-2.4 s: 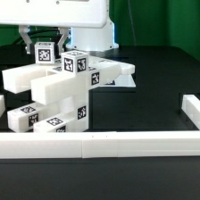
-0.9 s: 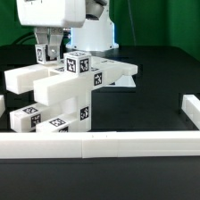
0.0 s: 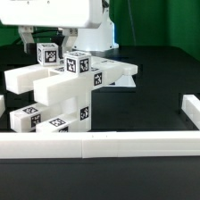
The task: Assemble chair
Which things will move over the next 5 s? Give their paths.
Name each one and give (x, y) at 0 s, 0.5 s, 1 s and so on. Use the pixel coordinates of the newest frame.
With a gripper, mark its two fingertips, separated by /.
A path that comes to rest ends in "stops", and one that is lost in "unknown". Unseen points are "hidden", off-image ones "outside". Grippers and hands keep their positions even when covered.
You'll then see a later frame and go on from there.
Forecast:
gripper: (33, 54)/(61, 57) (28, 53)/(65, 55) (28, 52)/(67, 54) (35, 53)/(59, 54) (38, 53)/(55, 54) (39, 53)/(54, 54) (46, 53)/(56, 55) (45, 53)/(57, 55) (36, 53)/(65, 55) (31, 52)/(68, 55) (29, 52)/(68, 55)

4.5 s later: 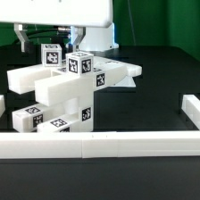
gripper: (31, 52)/(68, 55) (29, 52)/(68, 55) (40, 53)/(57, 54) (42, 53)/(57, 54) (43, 53)/(54, 54) (44, 53)/(53, 54) (38, 53)/(61, 55) (33, 50)/(67, 52) (32, 38)/(70, 36) (28, 39)/(67, 41) (25, 39)/(64, 40)

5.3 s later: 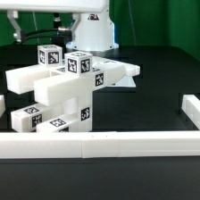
white cube-headed chair nut: (50, 56) (50, 56) (50, 56) (51, 56) (50, 56) (48, 56) (47, 57) (46, 57) (44, 57) stops
white chair assembly with tags: (68, 90) (68, 90) (69, 90) (69, 90) (69, 90) (68, 89) (68, 89) (67, 89) (66, 89) (64, 89) (63, 90)
gripper: (27, 42)/(66, 42) (36, 49)/(75, 48) (34, 50)/(73, 49) (32, 53)/(65, 52) (40, 52)/(57, 52) (41, 52)/(57, 53) (41, 52)/(57, 53) (41, 52)/(57, 53) (42, 52)/(55, 53) (46, 52)/(55, 53) (51, 53)/(50, 54)

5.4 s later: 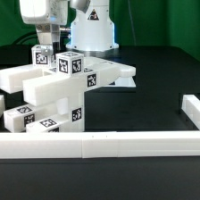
white cube-headed chair nut: (43, 56) (43, 56) (43, 56) (43, 56) (42, 56) (40, 56) (37, 56) (37, 56) (38, 56) stops
white chair assembly with tags: (61, 90) (61, 90) (61, 90) (61, 90) (61, 90) (59, 89) (55, 89) (50, 90) (45, 90) (41, 91) (39, 92)
gripper: (53, 53)/(49, 55) (47, 54)/(53, 57) (35, 54)/(62, 56) (26, 55)/(62, 55) (31, 55)/(54, 55) (35, 55)/(50, 55) (35, 54)/(45, 55) (38, 54)/(43, 55) (41, 55)/(40, 55) (48, 48)/(42, 48) (63, 33)/(57, 31)

